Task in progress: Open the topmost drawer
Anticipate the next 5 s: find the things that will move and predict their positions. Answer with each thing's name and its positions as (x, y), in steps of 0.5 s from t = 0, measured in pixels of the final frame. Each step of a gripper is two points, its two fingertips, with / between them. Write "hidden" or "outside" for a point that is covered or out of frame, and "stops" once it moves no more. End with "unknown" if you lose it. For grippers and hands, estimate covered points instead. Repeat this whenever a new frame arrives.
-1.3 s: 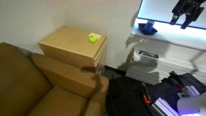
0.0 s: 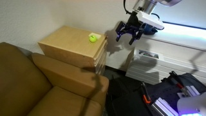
black two-finger gripper: (117, 41)/(130, 44) (115, 42)/(128, 46) (113, 44)/(125, 48) (111, 45)/(122, 50) (106, 47)/(117, 51) (102, 48)/(113, 53) (100, 49)/(110, 54) (101, 53)/(110, 58) (100, 53)/(109, 58) (99, 53)/(107, 59) (98, 53)/(106, 59)

